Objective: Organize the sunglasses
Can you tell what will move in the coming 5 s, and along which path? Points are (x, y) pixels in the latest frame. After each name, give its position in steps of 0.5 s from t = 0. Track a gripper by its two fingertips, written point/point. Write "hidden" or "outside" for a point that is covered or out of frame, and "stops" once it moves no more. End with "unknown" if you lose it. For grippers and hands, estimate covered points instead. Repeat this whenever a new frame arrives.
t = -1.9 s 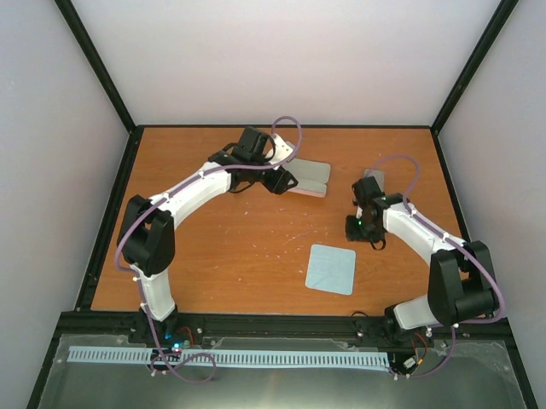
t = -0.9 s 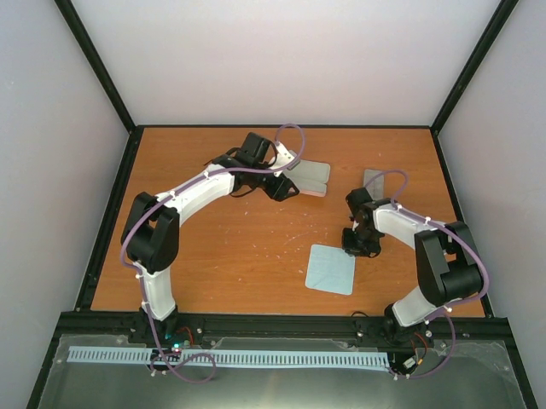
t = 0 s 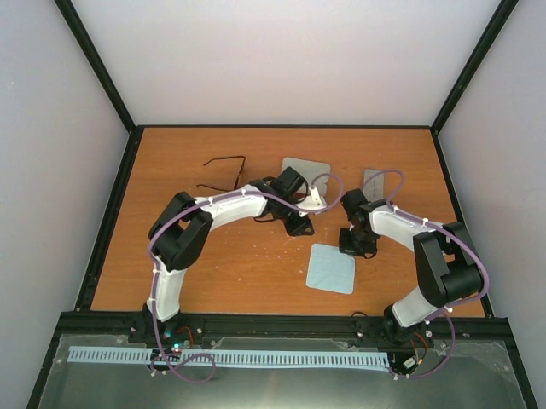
light blue cleaning cloth: (331, 269) (335, 265) (336, 265) (336, 264) (335, 261) (332, 250) (325, 233) (322, 223) (321, 223) (320, 226) (318, 229)
robot's left gripper: (309, 225)/(313, 233) (311, 240)/(314, 248) (316, 239)/(318, 247) (321, 241)/(321, 243) (321, 242)/(321, 242) (315, 232)/(315, 232) (313, 204)/(313, 204) (313, 203)/(313, 203) (311, 205)/(311, 205) (307, 208)/(307, 208) (303, 213)/(303, 213)
robot's right gripper: (351, 253)/(351, 253) (355, 250)/(356, 251) (355, 250)/(355, 250) (353, 247)/(354, 247) (351, 245)/(352, 245) (345, 233)/(346, 233) (343, 218)/(343, 218) (343, 210)/(343, 210) (339, 212)/(339, 212) (338, 215)/(338, 215) (336, 223)/(336, 224)

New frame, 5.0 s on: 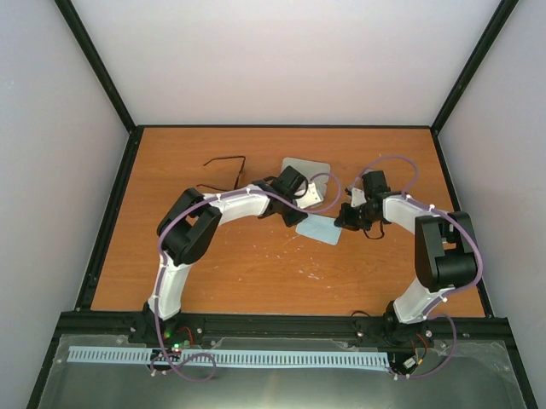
robot's left gripper: (303, 214)/(303, 214) (301, 216)/(301, 216) (301, 219)/(301, 220) (302, 223)/(303, 225) (300, 228)/(301, 230) (298, 228)/(299, 230) (294, 220)/(295, 222) (293, 217)/(294, 219) (296, 207)/(300, 213) (300, 217)/(303, 223) (300, 215)/(303, 221)
robot's right gripper: (336, 224)/(336, 224) (332, 234)/(332, 234) (332, 232)/(333, 232) (330, 234)/(334, 235) (329, 237)/(335, 238) (331, 229)/(346, 233) (331, 231)/(348, 235) (333, 233)/(336, 234) stops

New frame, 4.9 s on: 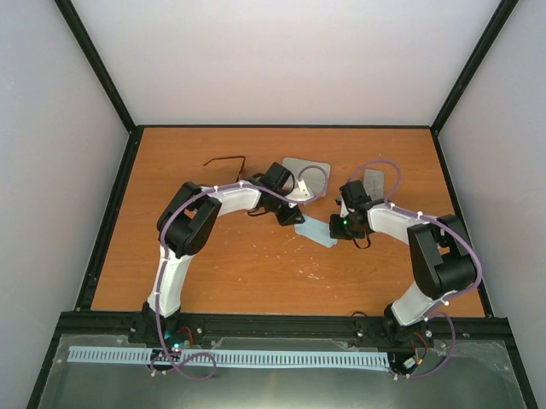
light blue cleaning cloth: (317, 231) (317, 231) (317, 231) (316, 230) (315, 225) (310, 214) (307, 204) (304, 193) (303, 187) (302, 182) (301, 181)
robot's left gripper: (300, 215)/(303, 221) (300, 214)/(303, 220) (303, 217)/(304, 219) (303, 219)/(303, 219) (299, 214)/(299, 214) (292, 205)/(292, 205) (289, 195)/(289, 195) (288, 179)/(288, 179) (286, 177)/(286, 177) stops
robot's right gripper: (335, 233)/(335, 233) (335, 233)/(335, 233) (335, 233)/(335, 233) (335, 233)/(335, 233) (334, 223)/(334, 223) (329, 210)/(329, 210) (326, 201)/(326, 201) (323, 193)/(323, 193) (321, 186)/(321, 186) (318, 183)/(319, 183) (317, 181)/(317, 181)

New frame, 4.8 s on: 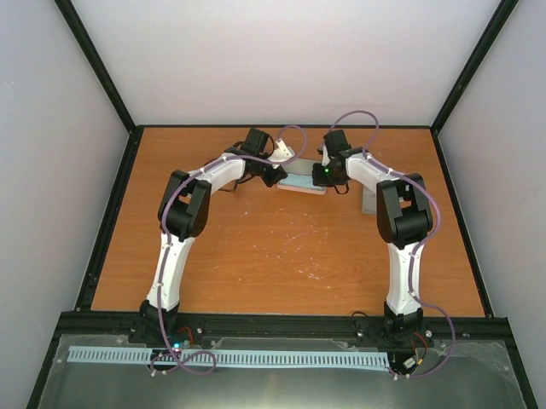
robot's left gripper: (285, 176)/(285, 176) (284, 174)/(284, 174) (282, 173)/(285, 177) (280, 171)/(287, 180) (275, 162)/(286, 175) (225, 153)/(237, 167) (210, 180)/(214, 197) (211, 184)/(213, 197) (213, 187)/(214, 191) (227, 187)/(227, 190) (227, 190)/(230, 199)
robot's right gripper: (317, 182)/(318, 182) (316, 185)/(317, 185) (314, 185)/(319, 185) (311, 182)/(325, 182) (320, 170)/(338, 171) (288, 169)/(305, 167) (268, 176)/(285, 174) (268, 175)/(284, 174) (263, 174)/(278, 173) (252, 168)/(268, 168) (244, 178)/(259, 177)

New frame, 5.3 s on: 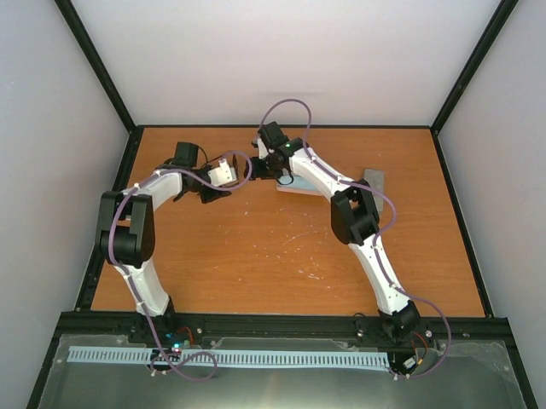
dark sunglasses: (224, 170) (224, 170) (224, 169) (231, 173) (235, 177) (239, 174) (244, 175) (248, 176) (256, 181) (261, 188) (253, 186)
robot's left gripper: (226, 183)/(229, 194) (226, 186)/(228, 193) (229, 190)/(229, 190) (238, 194)/(238, 194) (239, 199)/(240, 199) (242, 196)/(242, 197) (249, 196)/(249, 196) (252, 192)/(253, 200) (252, 167)/(259, 188) (248, 136)/(251, 141) (257, 152)/(260, 157)
robot's right gripper: (245, 177)/(260, 176) (248, 174)/(263, 174) (250, 173)/(265, 172) (248, 170)/(264, 170) (248, 166)/(263, 166) (242, 170)/(257, 169) (246, 176)/(255, 175) (252, 175)/(253, 175) (265, 185)/(266, 185) (264, 186)/(265, 186) (254, 180)/(254, 180)

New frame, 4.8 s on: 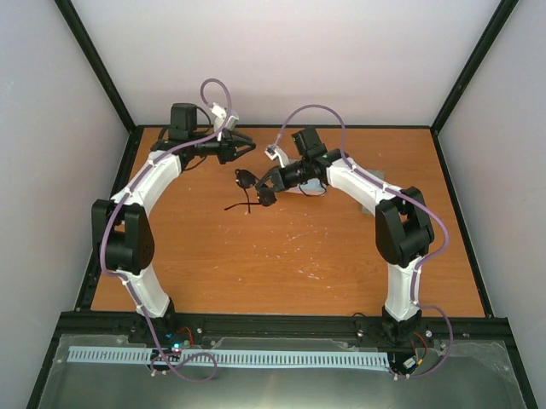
light blue cleaning cloth: (301, 182) (301, 182) (301, 182) (301, 182) (301, 182) (301, 182) (301, 182) (302, 183) (304, 186) (307, 188) (310, 190)
dark sunglasses: (253, 190) (253, 178) (264, 166) (272, 160) (282, 167) (308, 176) (325, 171) (324, 174) (324, 178) (324, 183) (322, 188)
robot's left gripper: (253, 142)/(256, 147) (257, 151)/(260, 156) (272, 153)/(274, 159) (282, 175)/(283, 181) (272, 163)/(274, 168) (272, 135)/(274, 139) (269, 167)/(273, 170) (275, 160)/(280, 166) (279, 167)/(285, 173) (279, 184)/(283, 189) (285, 208)/(289, 215)
robot's right gripper: (257, 188)/(258, 187) (256, 176)/(256, 176) (274, 163)/(274, 163) (272, 158)/(273, 158) (279, 169)/(279, 170) (312, 174)/(313, 174) (327, 171)/(327, 172) (325, 175)/(326, 175) (326, 175)/(327, 176) (326, 183)/(326, 184) (321, 190)/(322, 190)

